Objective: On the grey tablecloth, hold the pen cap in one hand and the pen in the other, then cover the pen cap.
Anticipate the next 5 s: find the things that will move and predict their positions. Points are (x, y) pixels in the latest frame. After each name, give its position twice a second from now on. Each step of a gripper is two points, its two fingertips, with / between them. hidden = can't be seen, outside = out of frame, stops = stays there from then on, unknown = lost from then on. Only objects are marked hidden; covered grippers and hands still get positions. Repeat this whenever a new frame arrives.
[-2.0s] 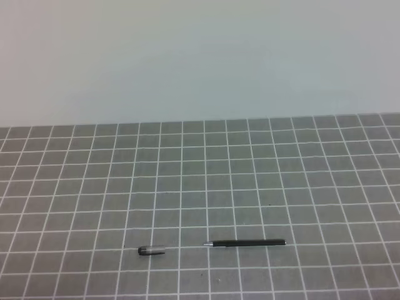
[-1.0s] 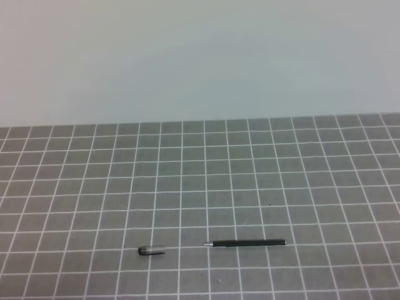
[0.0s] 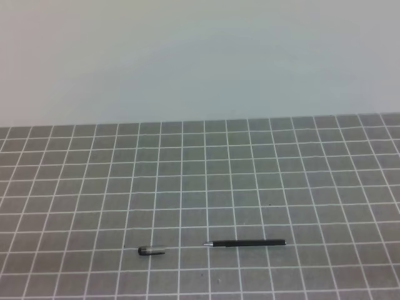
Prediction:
left gripper: outside outside outside outside outside outside outside outside (64, 223)/(72, 203) (129, 225)/(122, 194) (142, 250)/(139, 221)

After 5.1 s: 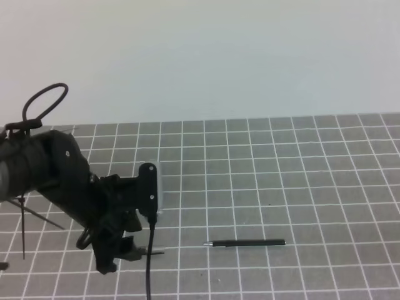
clear and black pen cap: (152, 251) (152, 251) (152, 251) (152, 251) (152, 251) (152, 251) (151, 234) (149, 210) (152, 204) (159, 202) (165, 205)
left gripper: (141, 256)/(140, 228) (138, 262)/(139, 235) (143, 257)/(143, 232) (148, 257)/(150, 234) (149, 259)/(150, 242) (150, 256)/(151, 246) (148, 238)/(149, 230) (147, 217)/(147, 206) (150, 212)/(148, 200) (157, 210)/(155, 198) (164, 213)/(161, 200)
right gripper: outside outside outside outside outside outside outside (383, 259)/(376, 244) (339, 245)/(331, 226) (287, 249)/(282, 225) (275, 247)/(270, 228)

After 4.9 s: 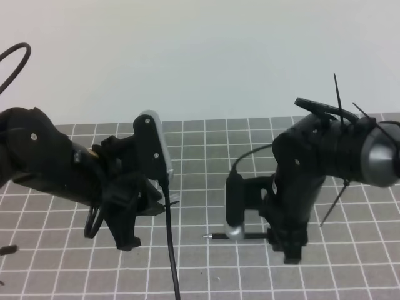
clear and black pen cap: (165, 201) (165, 222) (166, 222) (167, 223) (151, 229) (126, 235) (113, 249) (119, 236) (143, 260) (146, 267) (151, 270)
black pen: (244, 236) (244, 236) (244, 236) (247, 233) (244, 230) (233, 251) (224, 277) (207, 286) (204, 299) (208, 299) (203, 299)
left gripper: (164, 209)/(161, 196) (164, 229)/(162, 217) (165, 230)/(163, 217) (166, 230)/(164, 218) (150, 232)/(149, 222) (124, 233)/(124, 224) (111, 247)/(110, 238) (116, 234)/(115, 225) (139, 257)/(138, 248) (143, 263)/(142, 254) (147, 266)/(146, 256)
right gripper: (276, 249)/(271, 229) (270, 240)/(266, 224) (270, 241)/(268, 228) (272, 239)/(270, 231) (272, 245)/(272, 235) (263, 279)/(266, 268) (256, 299)/(260, 296) (242, 299)/(247, 299) (244, 299)/(249, 299) stops

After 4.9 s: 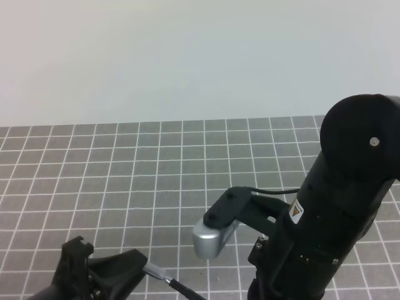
clear and black pen cap: (149, 269) (156, 276) (166, 289) (161, 285) (157, 281) (152, 277) (161, 254) (203, 188) (219, 180) (226, 190) (228, 197)
black pen: (204, 299) (201, 299) (194, 299) (195, 299) (195, 298) (196, 298) (205, 280) (222, 217) (229, 209) (234, 218) (234, 224)
left gripper: (146, 264)/(144, 254) (154, 271)/(152, 262) (164, 284)/(162, 273) (165, 285)/(164, 274) (167, 286)/(165, 275) (169, 287)/(167, 276) (167, 279)/(162, 251) (120, 218)/(113, 206) (107, 201)/(100, 195) (105, 198)/(98, 192) (104, 196)/(97, 190)
right gripper: (246, 299)/(251, 299) (250, 299)/(255, 299) (244, 299)/(249, 299) (239, 299)/(244, 299) (234, 299)/(239, 299) (229, 299)/(234, 299) (239, 299)/(243, 295) (232, 242)/(239, 237) (232, 233)/(239, 229) (234, 240)/(242, 237) (236, 244)/(243, 241)

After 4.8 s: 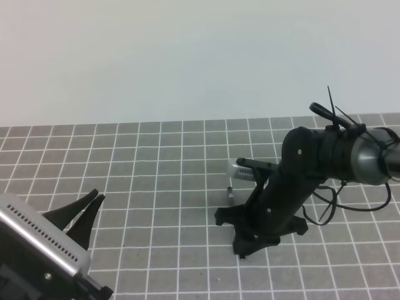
clear and black pen cap: (231, 196) (224, 198) (218, 200) (212, 201) stops
black pen: (236, 223) (231, 225) (225, 226) (221, 227) stops
left gripper: (104, 196)/(97, 191) (105, 195)/(98, 190) (106, 194)/(99, 189) (106, 194)/(99, 188) (106, 194)/(99, 188) (107, 194)/(99, 189) (107, 195)/(99, 189) (106, 195)/(99, 189) (132, 222)/(126, 216) (71, 146)/(62, 136) (68, 55)/(42, 37)

